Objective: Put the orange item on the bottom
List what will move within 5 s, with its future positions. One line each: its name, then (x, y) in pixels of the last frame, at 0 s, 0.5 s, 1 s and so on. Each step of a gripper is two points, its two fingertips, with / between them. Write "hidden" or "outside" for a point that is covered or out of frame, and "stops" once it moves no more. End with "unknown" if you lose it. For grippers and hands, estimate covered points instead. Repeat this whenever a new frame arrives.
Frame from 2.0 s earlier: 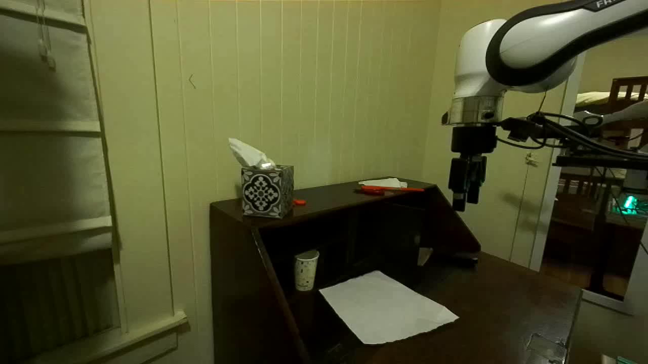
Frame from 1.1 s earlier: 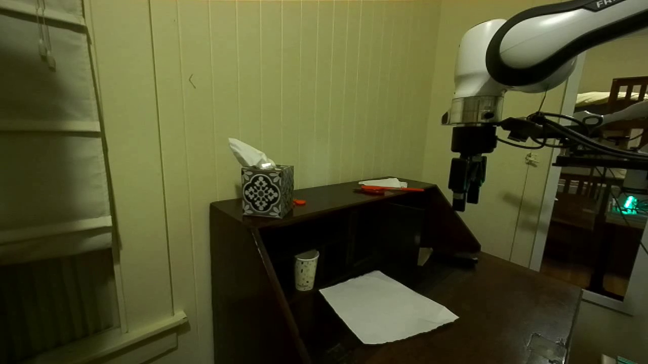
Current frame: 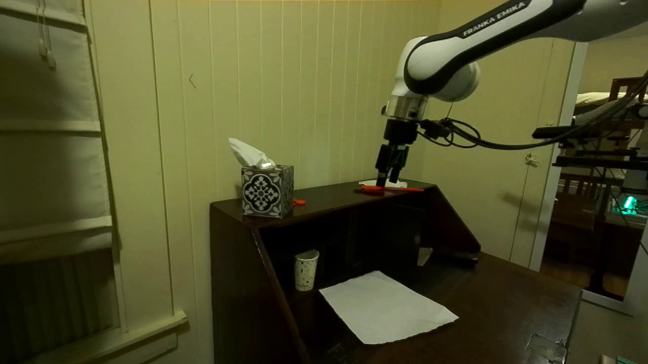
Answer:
small orange cap: (300, 202) (300, 202) (300, 202) (300, 202) (300, 202) (300, 202) (300, 203) (301, 203) (301, 203) (303, 200) (313, 179)
gripper: (394, 183)/(382, 187) (357, 177)/(347, 180) (340, 181)/(329, 184) (337, 181)/(326, 185) (318, 189)/(308, 197) (309, 192)/(299, 201) (305, 197)/(298, 203) (302, 198)/(295, 203) (301, 199)/(297, 202) (304, 199)/(300, 202) (310, 179)/(305, 181)

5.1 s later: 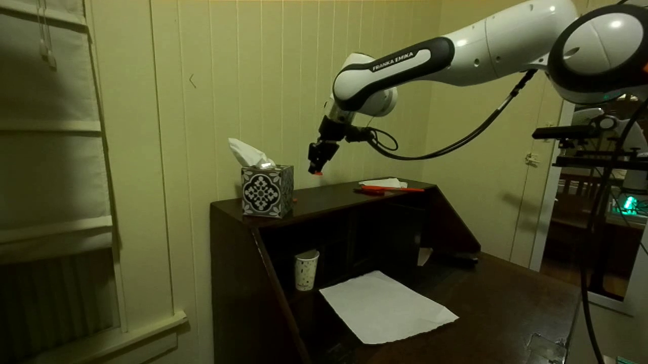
small orange cap: (317, 173) (354, 174) (395, 209) (418, 236) (414, 241) (407, 252) (400, 264) (397, 272) stops
gripper: (318, 171)/(312, 172) (356, 169)/(349, 169) (397, 202)/(389, 202) (424, 236)/(414, 236) (421, 236)/(411, 235) (407, 250)/(398, 249) (404, 265)/(396, 264) (400, 270)/(392, 270) (399, 272)/(382, 272) (414, 264)/(390, 270) (437, 239)/(417, 251)

